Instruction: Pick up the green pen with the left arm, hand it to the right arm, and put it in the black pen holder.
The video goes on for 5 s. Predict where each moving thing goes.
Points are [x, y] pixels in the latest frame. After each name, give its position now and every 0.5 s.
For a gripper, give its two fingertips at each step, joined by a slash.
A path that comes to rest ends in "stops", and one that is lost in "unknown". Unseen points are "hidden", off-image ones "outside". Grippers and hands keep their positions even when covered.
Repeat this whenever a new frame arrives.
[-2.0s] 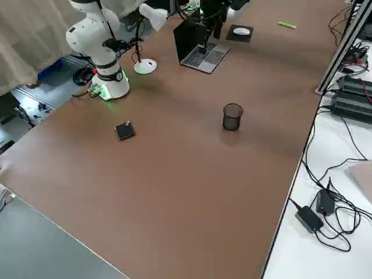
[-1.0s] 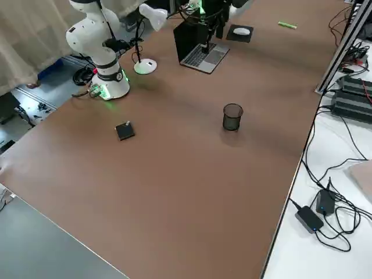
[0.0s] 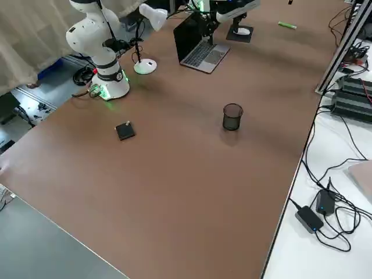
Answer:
robot's left gripper: [289, 2]/outside [285, 15]/[287, 10] [281, 21]/[283, 16] [280, 23]/[281, 20] [279, 23]/[280, 22] [284, 17]/[285, 15] [288, 3]/[289, 2] outside outside outside outside
robot's right gripper: [212, 43]/[234, 32] [216, 35]/[241, 28] [225, 28]/[249, 23] [232, 25]/[256, 21] [243, 24]/[266, 21] [244, 26]/[266, 24] [245, 24]/[267, 22] [249, 22]/[271, 20] [253, 17]/[275, 14] [254, 12]/[275, 8] [255, 4]/outside

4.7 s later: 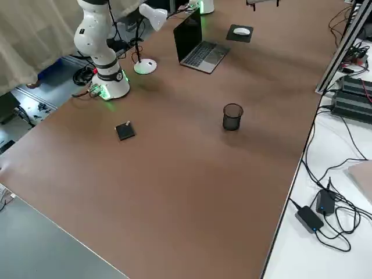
robot's right gripper: [255, 9]/[275, 5] [255, 4]/outside [255, 4]/outside [257, 4]/[273, 0] [258, 3]/[272, 1] outside [262, 0]/outside [263, 2]/outside [265, 2]/[269, 1] stops

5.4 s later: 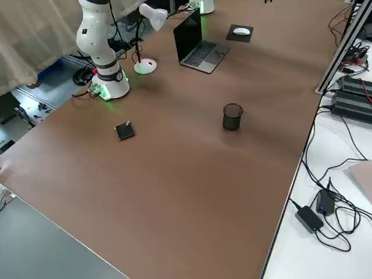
green pen: hidden hidden hidden hidden hidden [253, 62] [250, 83] [247, 91] [244, 99] [241, 106] [239, 112]
robot's right gripper: [265, 2]/[270, 1] [266, 2]/[270, 1] [268, 16]/[272, 13] [266, 30]/[269, 27] [262, 42]/[264, 38] [261, 63]/[262, 59] [258, 81]/[259, 78] [254, 91]/[255, 88] [251, 100]/[251, 97] [248, 103]/[249, 100] [246, 106]/[246, 103]

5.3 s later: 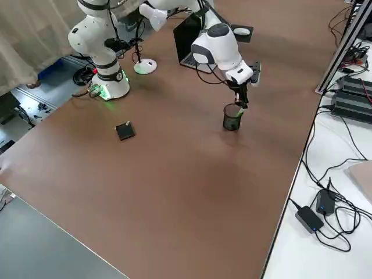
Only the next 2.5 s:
robot's right gripper: [245, 107]/[246, 103] [244, 110]/[246, 98] [244, 90]/[248, 73] [219, 65]/[227, 48] [200, 35]/[212, 21] [209, 50]/[222, 36]

